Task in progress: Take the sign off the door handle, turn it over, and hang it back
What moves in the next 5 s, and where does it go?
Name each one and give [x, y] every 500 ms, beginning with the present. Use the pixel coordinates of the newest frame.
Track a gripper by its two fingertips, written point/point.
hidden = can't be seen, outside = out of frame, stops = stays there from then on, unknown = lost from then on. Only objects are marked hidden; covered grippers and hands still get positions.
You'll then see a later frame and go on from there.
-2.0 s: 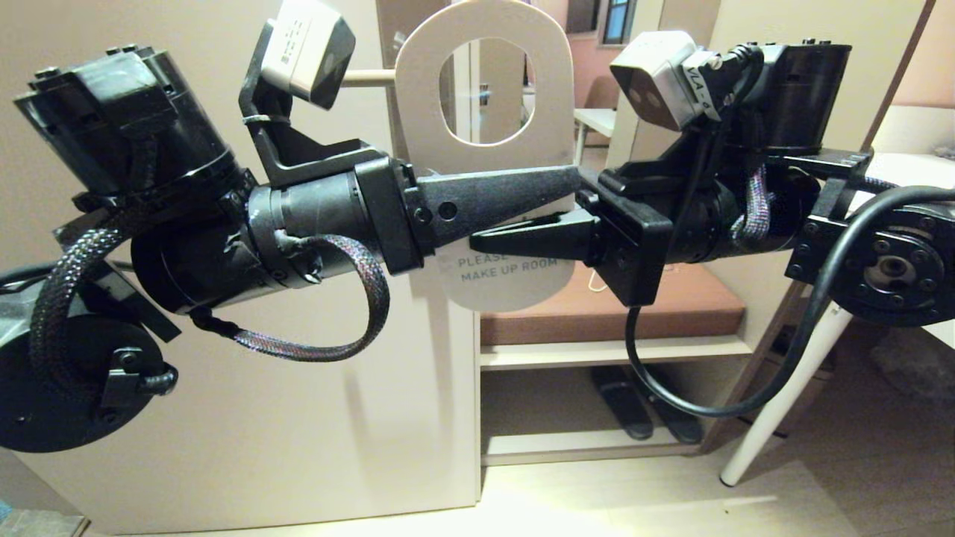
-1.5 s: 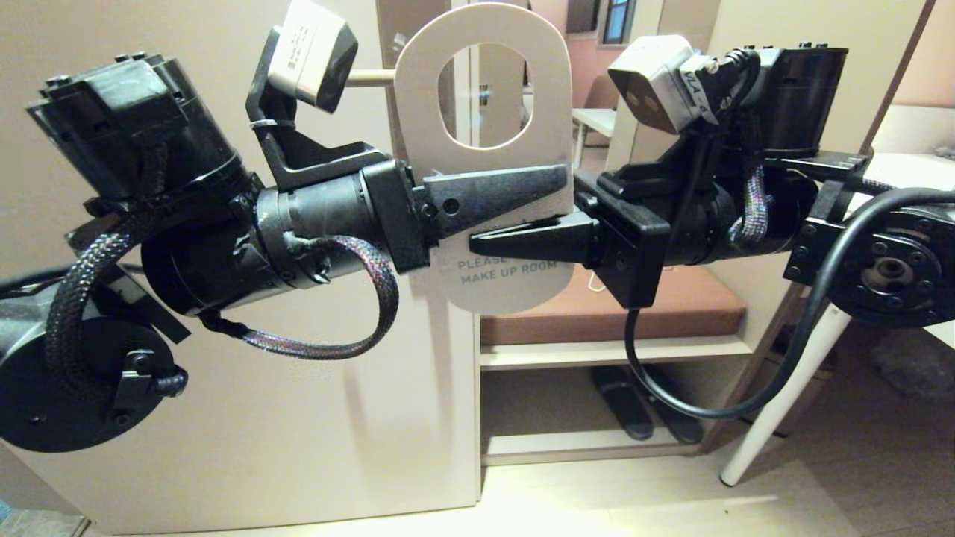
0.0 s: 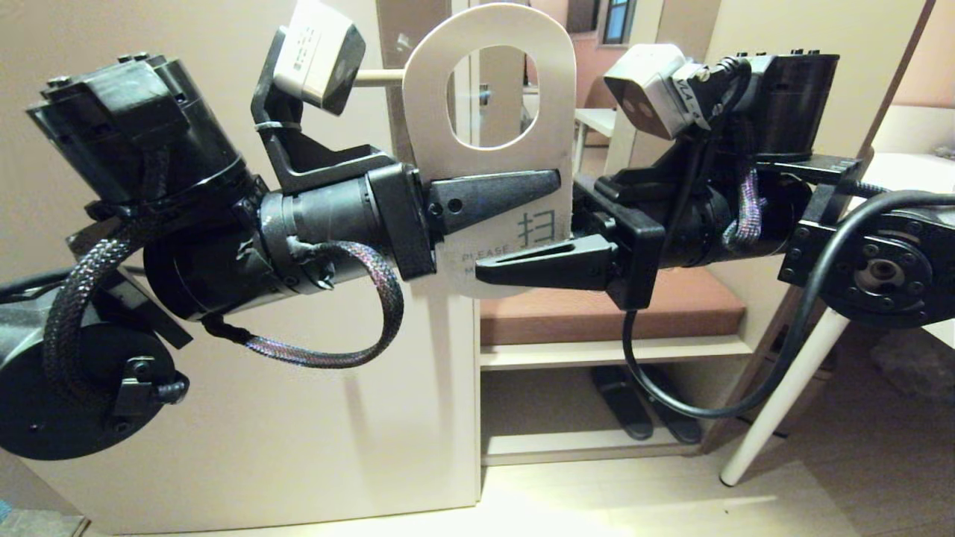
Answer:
double-sided door hanger sign: [492, 151] [481, 154] [434, 167] [350, 211] [273, 220] [209, 228] [193, 234] [177, 240] [165, 243] [155, 236] [162, 204]
robot's left gripper: [547, 183]/[555, 184] [538, 187]/[545, 188] [493, 194]/[499, 195] [411, 229]/[416, 232] [316, 223]/[320, 225] [271, 237]/[276, 241] [251, 241]/[257, 245] [230, 245]/[237, 249] [227, 246]/[234, 250] [205, 244]/[214, 247] [195, 206]/[205, 208]
robot's right gripper: [470, 265]/[462, 222] [517, 280]/[506, 231] [600, 270]/[590, 233] [693, 233]/[719, 218] [756, 226]/[757, 226] [804, 274]/[806, 274] [885, 379]/[887, 379] [947, 500]/[949, 499] outside outside outside

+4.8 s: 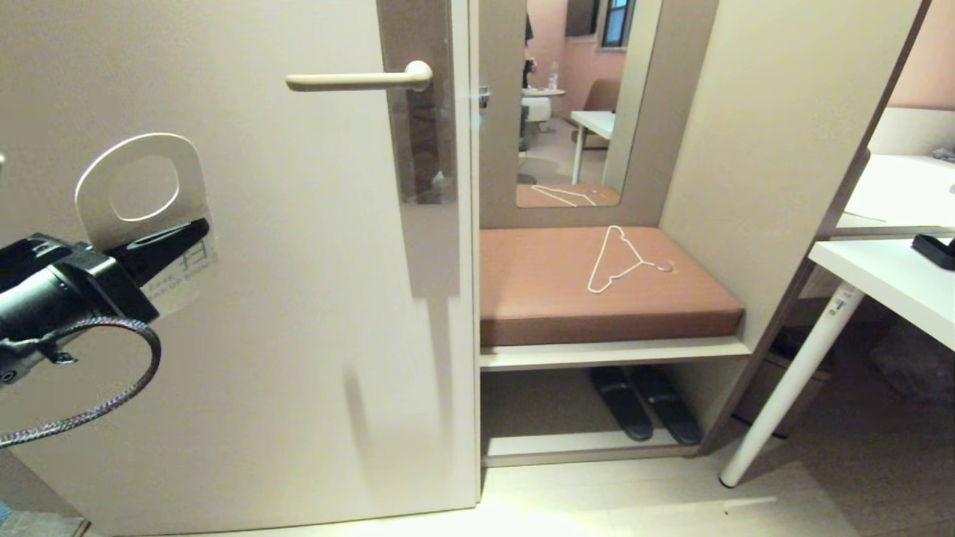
double-sided door hanger sign: [149, 227] [183, 175] [237, 176] [244, 154] [244, 137] [263, 131] [292, 133] [321, 131] [348, 134] [369, 138] [376, 142]
robot's left gripper: [192, 227]/[202, 229] [213, 183]/[223, 185] [259, 187]/[268, 187] [267, 164]/[277, 163] [263, 148]/[274, 147] [285, 135]/[295, 133] [307, 139]/[316, 137] [338, 139]/[348, 138] [362, 143]/[372, 141] [387, 145]/[397, 144] [378, 153]/[417, 149]

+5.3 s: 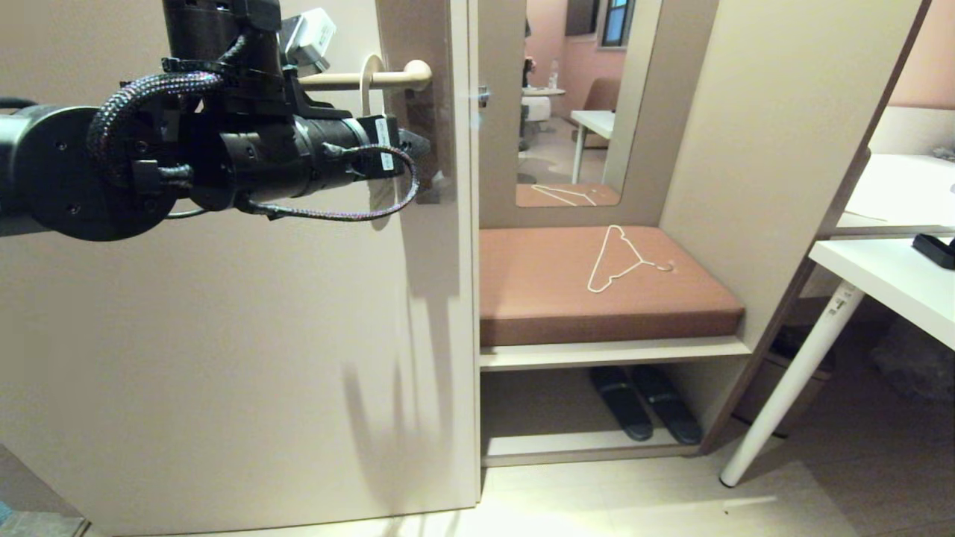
double-sided door hanger sign: [376, 142] [380, 143] [386, 143] [382, 143] [381, 143] [386, 143] [406, 138] [423, 133] stops
robot's left gripper: [369, 154]/[426, 147] [339, 133]/[413, 121] [299, 169]/[383, 159] [305, 160]/[362, 153] [316, 147]/[318, 147] [358, 136]/[359, 136] [405, 133]/[406, 133] [422, 139]/[424, 139] [426, 136]/[427, 136] [400, 138]/[401, 138] [263, 175]/[265, 175]

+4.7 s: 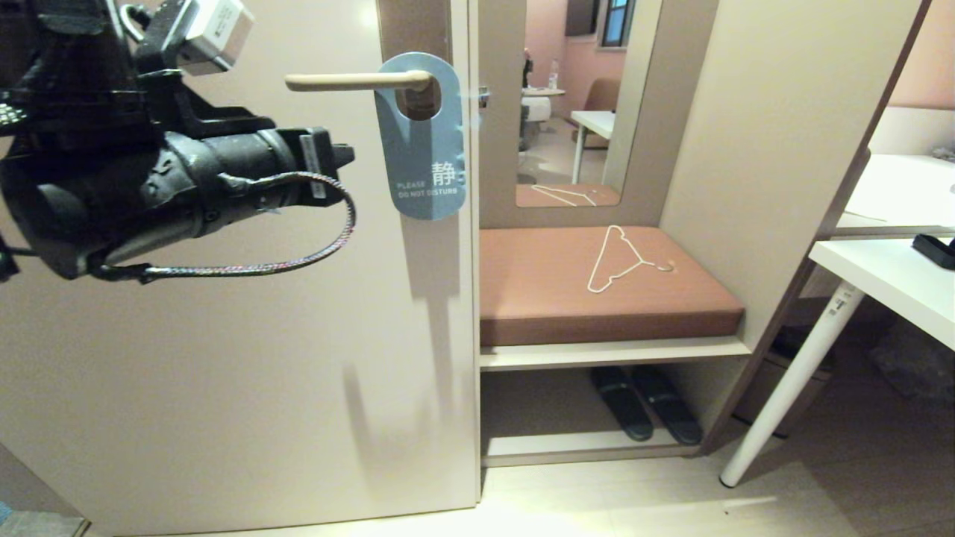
robot's left gripper: [344, 153]/[346, 153] [211, 197]/[213, 197] [120, 262]/[122, 262] [20, 417]/[23, 418] [63, 530]/[65, 530] outside outside outside stops

